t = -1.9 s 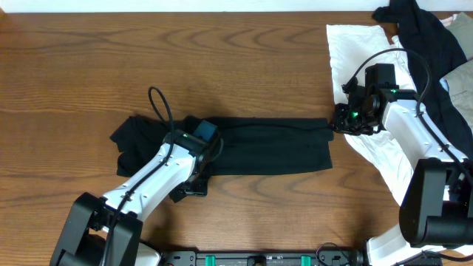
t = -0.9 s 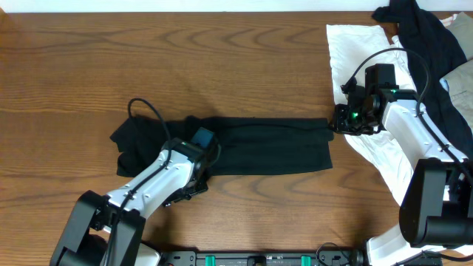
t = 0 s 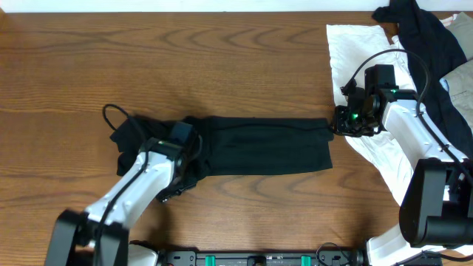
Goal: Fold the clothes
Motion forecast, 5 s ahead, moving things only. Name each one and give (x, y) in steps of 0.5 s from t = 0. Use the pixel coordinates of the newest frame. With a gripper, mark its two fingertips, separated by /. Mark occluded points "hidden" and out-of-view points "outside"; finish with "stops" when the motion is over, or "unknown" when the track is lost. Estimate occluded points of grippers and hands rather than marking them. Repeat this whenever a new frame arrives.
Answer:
robot's left gripper: (167, 191)/(183, 184) (159, 190)/(178, 182) (162, 188)/(177, 182) (180, 198)/(181, 198) (194, 158)/(195, 158) (193, 135)/(202, 132) (192, 134)/(208, 129) (199, 123)/(214, 119) (212, 126)/(228, 124) (182, 114)/(199, 109) (162, 133)/(177, 125)

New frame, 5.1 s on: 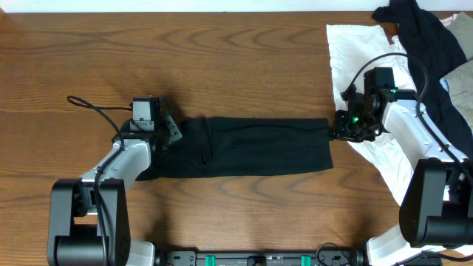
black garment: (225, 147) (225, 147) (225, 147) (225, 147) (225, 147) (225, 147) (225, 147) (233, 146) (247, 143) (249, 143) (236, 144)
robot's left gripper: (162, 134)/(177, 126) (163, 132)/(181, 124) (137, 120)/(161, 108) (147, 145)/(169, 132) (148, 138)/(170, 129) (147, 133)/(170, 125) (147, 134)/(170, 126) (148, 136)/(171, 128) (144, 123)/(168, 115) (143, 127)/(168, 119) (143, 129)/(168, 121)
robot's right gripper: (332, 134)/(336, 135) (332, 134)/(336, 135) (332, 134)/(337, 135) (333, 133)/(338, 134) (329, 132)/(341, 134) (325, 132)/(344, 136) (314, 136)/(333, 143) (317, 143)/(317, 143) (338, 135)/(338, 135) (339, 120)/(339, 120) (280, 130)/(280, 130)

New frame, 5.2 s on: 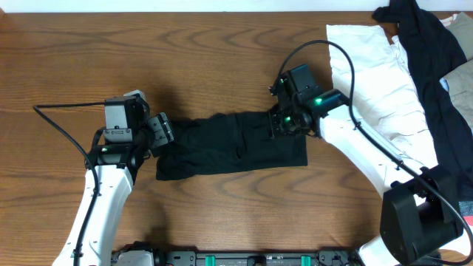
robot's right gripper: (269, 128)/(269, 128) (240, 136)/(254, 133) (254, 138)/(268, 134) (257, 138)/(273, 134) (254, 145)/(269, 138) (252, 154)/(252, 154) (244, 170)/(253, 162) (247, 124)/(258, 116) (241, 124)/(256, 115) (240, 126)/(252, 119) (236, 127)/(238, 125)

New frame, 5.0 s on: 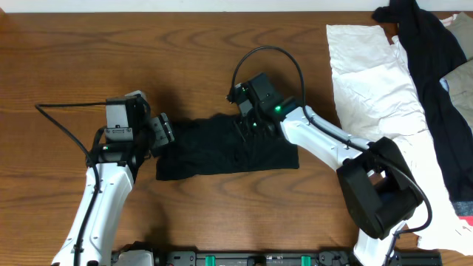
black garment: (228, 145) (228, 145) (228, 145) (228, 145) (224, 146) (224, 146) (224, 146) (218, 145) (203, 143) (188, 142) (204, 143)
robot's left gripper: (144, 130)/(169, 122) (144, 130)/(169, 122) (144, 135)/(174, 125) (150, 141)/(178, 131) (142, 144)/(171, 134) (136, 138)/(167, 127) (140, 143)/(170, 132) (165, 134)/(167, 134) (154, 128)/(155, 128) (131, 117)/(132, 116) (184, 104)/(185, 104)
robot's right gripper: (236, 127)/(238, 125) (226, 135)/(239, 125) (249, 115)/(265, 106) (250, 125)/(266, 117) (250, 125)/(266, 117) (250, 125)/(266, 117) (250, 125)/(266, 117) (250, 125)/(266, 118) (263, 118)/(279, 114) (275, 116)/(291, 114) (272, 121)/(289, 119)

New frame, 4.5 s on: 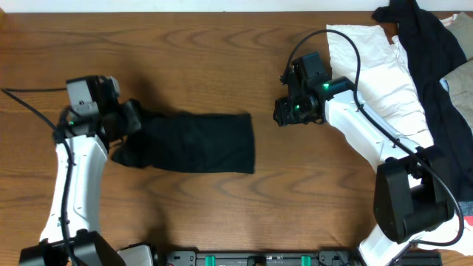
black garment: (188, 142) (204, 143) (218, 146) stops
robot's left gripper: (131, 117)/(132, 116) (184, 104)/(185, 104) (241, 126)/(253, 128) (201, 115)/(216, 116) (184, 139)/(198, 138) (169, 143)/(184, 140) (171, 149)/(186, 146) (166, 162)/(180, 160) stops
robot's right gripper: (275, 116)/(291, 114) (272, 121)/(289, 119) (273, 122)/(291, 120) (270, 124)/(288, 121) (243, 140)/(258, 130) (241, 145)/(253, 136) (245, 138)/(247, 137) (247, 116)/(249, 114) (245, 132)/(256, 125) (235, 141)/(244, 134) (242, 113)/(242, 113)

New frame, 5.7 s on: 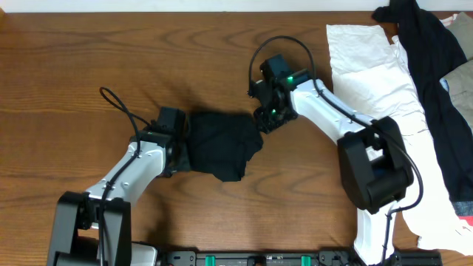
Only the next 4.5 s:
robot's left gripper: (161, 166)/(181, 162) (153, 124)/(180, 119) (188, 118)/(207, 122) (194, 112)/(213, 116) (196, 115)/(215, 119) (195, 116)/(214, 121) (201, 109)/(219, 116) (186, 106)/(210, 109) (168, 107)/(192, 107) (156, 97)/(183, 96)
robot's right gripper: (259, 128)/(270, 122) (256, 91)/(269, 85) (232, 112)/(242, 109) (215, 147)/(224, 142) (209, 148)/(213, 146) (211, 158)/(214, 157) (218, 158)/(221, 158) (227, 178)/(231, 179) (234, 174)/(239, 175) (247, 137)/(256, 136)

